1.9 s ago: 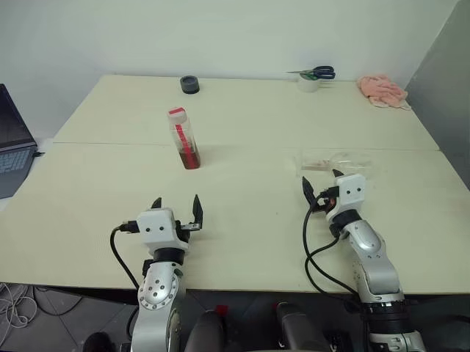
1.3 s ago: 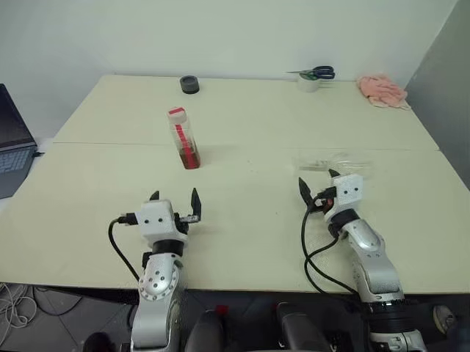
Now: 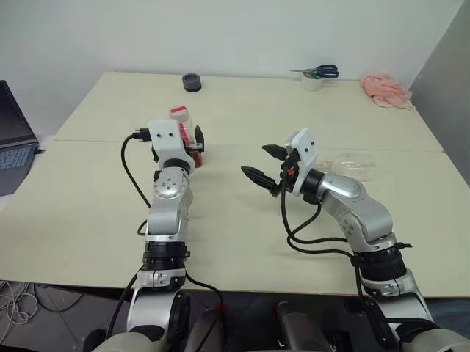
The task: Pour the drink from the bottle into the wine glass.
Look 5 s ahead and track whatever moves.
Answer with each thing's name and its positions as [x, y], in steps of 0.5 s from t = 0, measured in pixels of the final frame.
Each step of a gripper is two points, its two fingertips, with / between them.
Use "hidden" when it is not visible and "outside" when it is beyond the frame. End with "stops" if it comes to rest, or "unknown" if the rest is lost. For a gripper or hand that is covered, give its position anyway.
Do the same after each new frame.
clear bottle with red stripe: [185, 139] [185, 139] [187, 137] [190, 136] [215, 159] [241, 170] [248, 172] [250, 172] [263, 185] [254, 177] [258, 170]
white cap with red stripe: [179, 112] [179, 112] [181, 112] [184, 112] [212, 136] [241, 146] [249, 148] [253, 148] [266, 159] [255, 151] [260, 145]
left gripper: [163, 128]/[198, 125] [165, 123]/[199, 120] [171, 120]/[204, 117] [178, 119]/[199, 118] [207, 139]/[227, 145] [234, 149]/[254, 162] [242, 150]/[260, 165] [244, 150]/[262, 166] [260, 161]/[280, 178] [251, 152]/[271, 168] [253, 147]/[273, 163]
right gripper: [241, 166]/[262, 147] [241, 166]/[262, 146] [241, 167]/[262, 147] [240, 168]/[261, 148] [237, 159]/[259, 136] [233, 150]/[258, 132] [234, 148]/[256, 135] [236, 149]/[254, 138] [253, 166]/[259, 149] [257, 152]/[273, 128] [258, 146]/[286, 131]

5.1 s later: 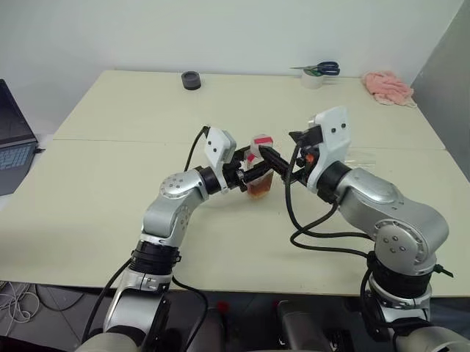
clear bottle with red stripe: [259, 169] [259, 168] [259, 167] [261, 173] [266, 183] [262, 181] [263, 178] [263, 178] [262, 178] [265, 178] [268, 180]
white cap with red stripe: [262, 144] [262, 143] [262, 143] [265, 148] [270, 158] [266, 155] [267, 153] [266, 153] [266, 153] [267, 154] [271, 156]
left gripper: [255, 146]/[274, 162] [254, 146]/[273, 162] [254, 145]/[273, 162] [258, 149]/[276, 167] [264, 158]/[283, 176] [260, 157]/[279, 174] [260, 156]/[278, 173] [260, 156]/[278, 173] [259, 156]/[278, 172] [261, 157]/[280, 174] [265, 157]/[285, 176]
right gripper: [258, 146]/[289, 133] [254, 147]/[281, 136] [250, 149]/[273, 139] [255, 156]/[270, 142] [265, 170]/[270, 149] [258, 166]/[266, 134] [245, 159]/[271, 136] [247, 156]/[269, 138] [250, 153]/[268, 140] [254, 156]/[264, 143] [266, 160]/[269, 138]

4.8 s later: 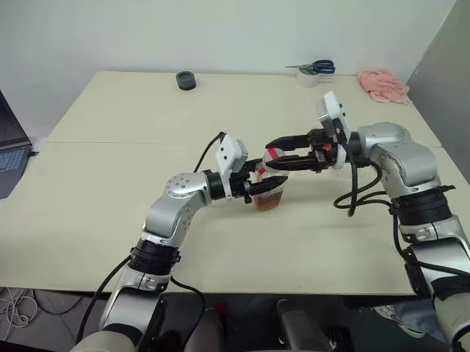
clear bottle with red stripe: [270, 181] [264, 179] [264, 178] [266, 178] [267, 178] [267, 179] [265, 178] [264, 178] [264, 177] [264, 176] [269, 168]
white cap with red stripe: [274, 157] [266, 154] [266, 153] [269, 153] [270, 153] [269, 155] [267, 155] [267, 154] [267, 154] [267, 150] [281, 134]
left gripper: [268, 158]/[288, 177] [261, 155]/[281, 173] [260, 155]/[280, 172] [262, 155]/[282, 172] [263, 156]/[283, 173] [264, 157]/[283, 174] [262, 156]/[282, 173] [261, 156]/[281, 173] [261, 155]/[281, 173] [261, 155]/[281, 172] [268, 145]/[289, 162]
right gripper: [265, 164]/[266, 146] [267, 154]/[274, 127] [257, 150]/[275, 123] [247, 151]/[272, 127] [251, 156]/[275, 132] [259, 161]/[283, 136] [274, 170]/[295, 143] [270, 170]/[291, 144] [253, 164]/[275, 142] [254, 156]/[272, 140] [267, 139]/[287, 126]

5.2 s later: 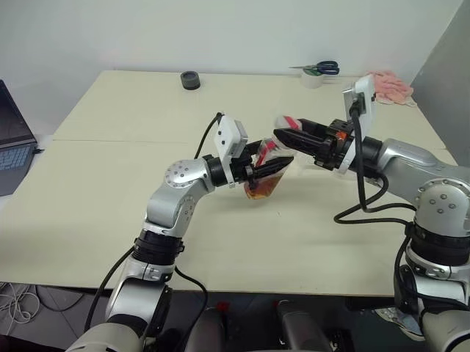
clear bottle with red stripe: [271, 164] [274, 177] [270, 178] [269, 176] [266, 174] [224, 157] [170, 140] [157, 148] [154, 150] [148, 151] [146, 152]
white cap with red stripe: [288, 126] [286, 144] [276, 146] [273, 168] [264, 231] [241, 295] [245, 298] hidden hidden hidden hidden
left gripper: [271, 140]/[294, 158] [271, 156]/[293, 174] [267, 158]/[289, 175] [264, 157]/[285, 174] [260, 156]/[281, 171] [214, 142]/[237, 148] [154, 132]/[182, 129] [143, 147]/[175, 145] [147, 186]/[177, 187] [208, 180]/[232, 195] [223, 178]/[246, 197]
right gripper: [273, 131]/[295, 120] [272, 151]/[292, 136] [264, 155]/[282, 137] [254, 160]/[276, 138] [254, 163]/[276, 137] [263, 169]/[283, 142] [249, 182]/[267, 154] [228, 181]/[246, 155] [268, 172]/[286, 162] [303, 164]/[314, 172] [314, 152]/[317, 173]

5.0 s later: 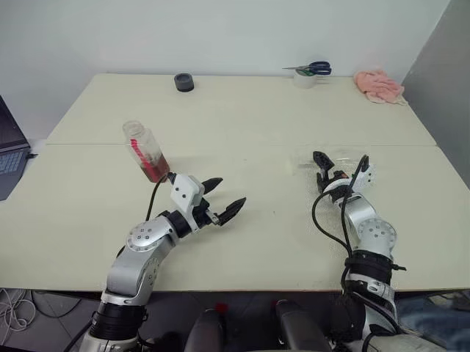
clear wine glass: [333, 163] [330, 159] [316, 122] [285, 130] [254, 138] [251, 142] [250, 142] [253, 142] stops
left gripper: [223, 178]/[246, 197] [222, 177]/[246, 197] [206, 175]/[231, 191] [194, 179]/[221, 192] [182, 183]/[211, 193] [179, 182]/[209, 191] [179, 182]/[208, 191] [153, 185]/[183, 189] [124, 167]/[160, 169] [125, 149]/[160, 151] [131, 136]/[167, 134]
right gripper: [314, 152]/[317, 173] [320, 151]/[319, 164] [299, 125]/[303, 139] [275, 138]/[282, 145] [251, 150]/[260, 150] [247, 154]/[258, 153] [239, 172]/[257, 163] [258, 185]/[278, 170] [271, 128]/[287, 97] [242, 109]/[255, 73] [242, 119]/[257, 87]

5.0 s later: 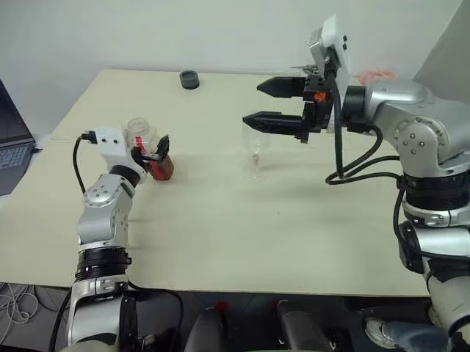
clear bottle with red stripe: [150, 150] [152, 150] [177, 124] [201, 98] [212, 90] [217, 87] [221, 84] [223, 79] [226, 77] stops
left gripper: [131, 136]/[167, 134] [136, 137]/[161, 135] [171, 106]/[194, 115] [205, 75]/[226, 95] [220, 72]/[237, 86] [227, 82]/[241, 80] [234, 92]/[245, 75] [234, 88]/[245, 70] stops
right gripper: [242, 119]/[257, 87] [246, 115]/[262, 85] [265, 140]/[284, 113] [284, 164]/[306, 141] [289, 169]/[312, 146] [288, 169]/[312, 147] [287, 169]/[311, 147] [286, 170]/[310, 148] [285, 171]/[308, 149] [282, 169]/[307, 147] [281, 166]/[305, 144]

